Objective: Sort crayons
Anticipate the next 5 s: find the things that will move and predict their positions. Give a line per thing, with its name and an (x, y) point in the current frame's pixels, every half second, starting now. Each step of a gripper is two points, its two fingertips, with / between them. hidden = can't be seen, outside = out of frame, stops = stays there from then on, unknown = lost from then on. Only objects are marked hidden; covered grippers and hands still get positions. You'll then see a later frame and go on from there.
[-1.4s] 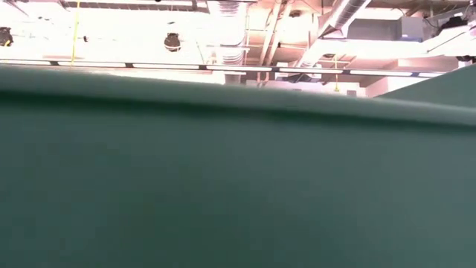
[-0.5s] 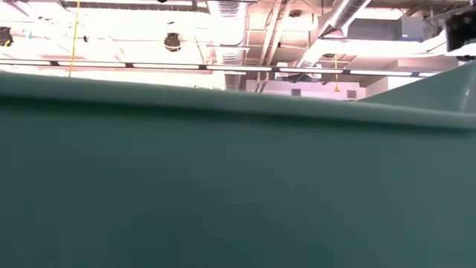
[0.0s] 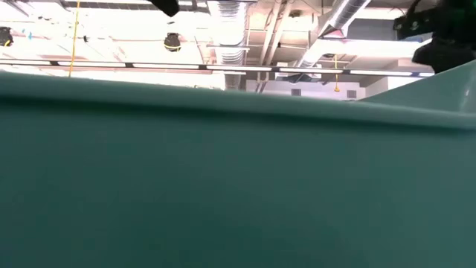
robot's left gripper: (175, 7)/outside (153, 48)/(131, 41) (152, 43)/(131, 34) (129, 42)/(103, 33) (65, 54)/(30, 48) outside outside outside outside outside outside
robot's right gripper: (438, 114)/(438, 114) (456, 155)/(457, 155) (453, 153)/(460, 150) (453, 152)/(461, 149) (423, 130)/(429, 128) (393, 106)/(391, 106) (382, 59)/(372, 63) (383, 49)/(372, 56) (385, 45)/(372, 53) (382, 48)/(369, 55) (382, 48)/(370, 55)

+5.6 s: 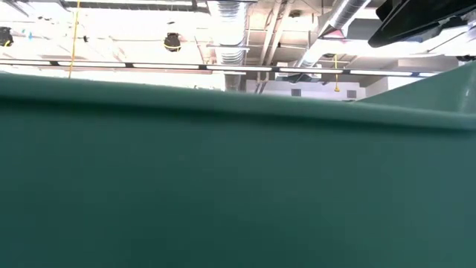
red-orange crayon: hidden hidden hidden hidden hidden hidden hidden (189, 71) (236, 78) hidden hidden
robot's left gripper: outside outside outside outside outside outside outside (189, 66)/(189, 66) (248, 84)/(248, 84) (252, 109)/(250, 109) (222, 89)/(211, 85)

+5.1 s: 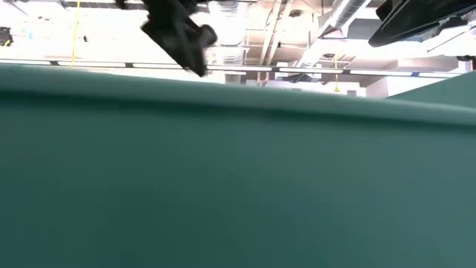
robot's left gripper: (202, 74)/(187, 67) outside outside outside outside outside outside outside outside stops

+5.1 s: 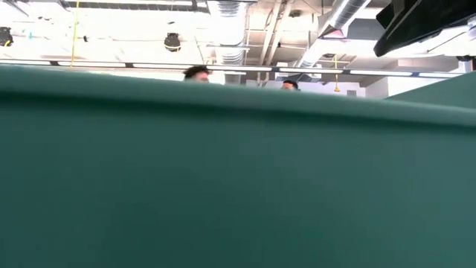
dark purple crayon: hidden (39, 13) (201, 32) hidden hidden hidden hidden hidden hidden hidden hidden
robot's left gripper: outside outside (230, 30)/(230, 30) outside outside outside outside (309, 18)/(301, 15) (184, 41)/(153, 29) outside outside
robot's right gripper: (387, 57)/(374, 64) (406, 78)/(392, 82) (433, 89)/(416, 90) (413, 49)/(392, 54) outside outside outside (355, 28)/(355, 28) (411, 118)/(411, 118) (444, 139)/(444, 139) (457, 153)/(460, 151)

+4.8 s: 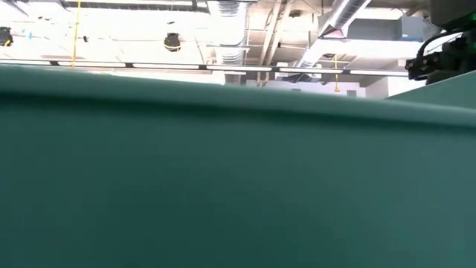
robot's left gripper: outside outside outside (102, 84)/(80, 90) (71, 81)/(53, 73) outside outside outside outside outside outside
robot's right gripper: (454, 150)/(456, 149) (456, 153)/(462, 150) (447, 149)/(451, 146) (381, 91)/(381, 95) (383, 46)/(374, 57) (401, 36)/(388, 48) (393, 27)/(381, 40) stops

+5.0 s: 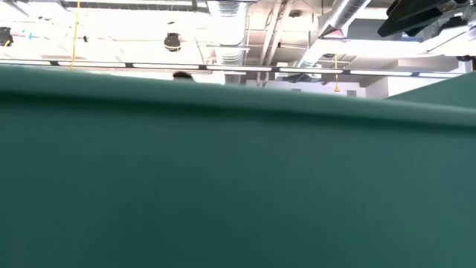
robot's left gripper: outside outside outside outside (148, 98)/(148, 98) (237, 100)/(237, 100) (250, 107)/(249, 108) (241, 124)/(239, 125) (238, 127)/(235, 127) (219, 111)/(207, 104) (127, 39)/(70, 16)
robot's right gripper: (394, 29)/(382, 42) (394, 29)/(381, 42) (394, 29)/(382, 42) (394, 29)/(382, 42) (395, 29)/(382, 42) (399, 52)/(387, 61) (421, 53)/(404, 65) (384, 81)/(380, 87) (360, 98)/(362, 101) (356, 123)/(363, 123) (348, 146)/(356, 147)

